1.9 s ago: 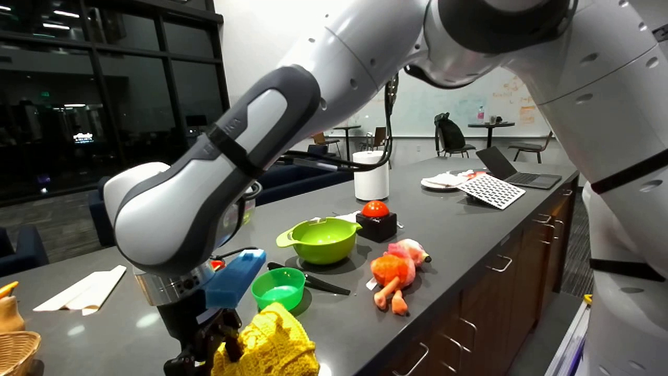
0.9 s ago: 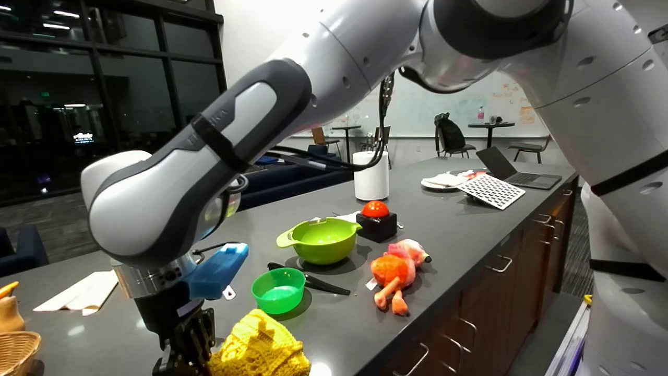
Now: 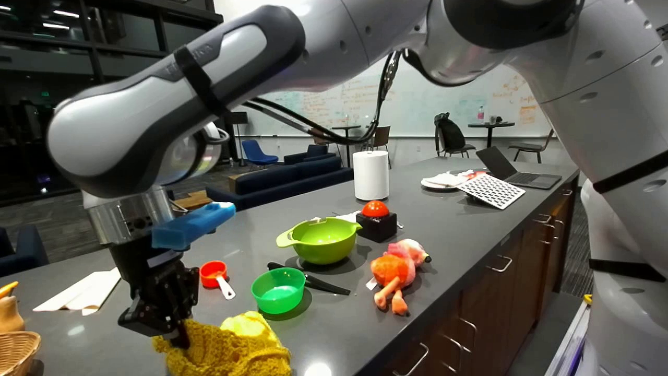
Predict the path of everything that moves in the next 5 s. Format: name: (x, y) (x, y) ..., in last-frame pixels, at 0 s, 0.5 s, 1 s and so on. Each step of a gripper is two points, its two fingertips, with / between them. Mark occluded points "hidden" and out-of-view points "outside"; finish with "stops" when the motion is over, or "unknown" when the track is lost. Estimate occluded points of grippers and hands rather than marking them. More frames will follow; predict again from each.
yellow knitted cloth: (228, 353) (191, 342) (129, 330) (88, 314) (71, 318) (74, 326) (81, 334) (131, 347) (194, 360) (230, 364) (250, 361)
gripper: (190, 340)/(187, 344) (154, 314)/(149, 318) (101, 281)/(94, 285) (62, 242)/(54, 245) (49, 239)/(40, 241) (11, 246)/(0, 247) (57, 260)/(48, 260) (141, 312)/(134, 312) (218, 334)/(212, 335) (266, 339)/(261, 340) (298, 333)/(294, 335)

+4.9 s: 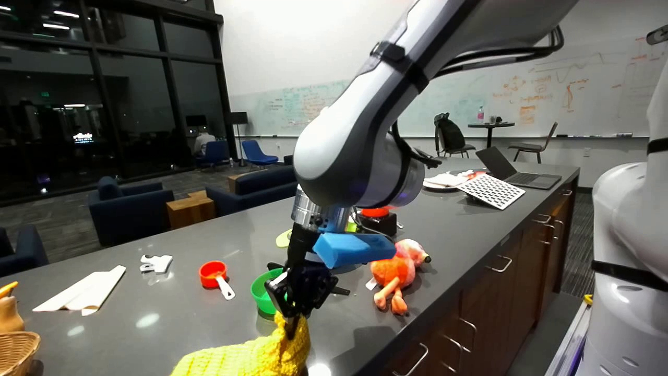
yellow knitted cloth: (248, 361) (258, 360) (269, 358) (277, 357) (277, 357) (276, 357) (272, 358) (267, 358) (263, 358) (248, 356) (240, 349)
gripper: (294, 334)/(290, 335) (316, 335)/(310, 338) (323, 323)/(298, 339) (304, 304)/(259, 329) (257, 350)/outside outside outside outside outside (165, 349)/(163, 351) (191, 302)/(189, 303)

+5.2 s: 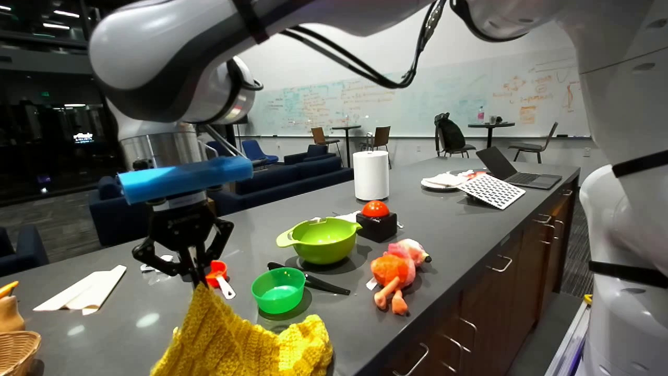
yellow knitted cloth: (239, 347) (259, 345) (279, 344) (294, 344) (299, 348) stops
gripper: (204, 291)/(202, 291) (242, 276)/(240, 276) (299, 287)/(297, 287) (350, 314)/(348, 315) (372, 339)/(356, 338) (379, 331)/(341, 339) (358, 289)/(315, 304) (338, 272)/(293, 292) (300, 307)/(272, 325) (279, 345)/(279, 345) (282, 362)/(282, 362)

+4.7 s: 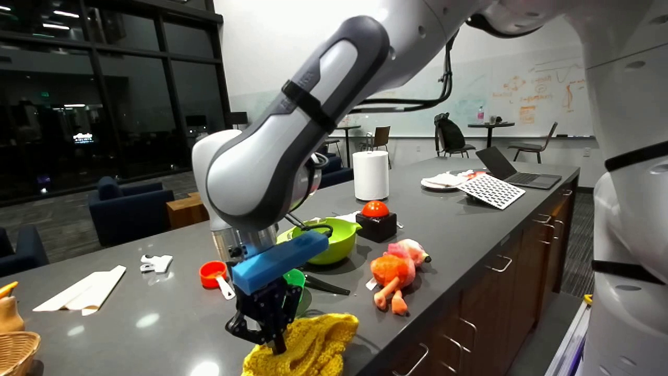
gripper: (282, 353)/(281, 353) (278, 359)/(278, 360) (262, 348)/(262, 349) (278, 327)/(278, 327) (295, 337)/(295, 338) (302, 354)/(302, 354) (298, 349)/(298, 349) (290, 324)/(289, 324) (296, 304)/(278, 316) (307, 308)/(260, 338) (317, 320)/(265, 356)

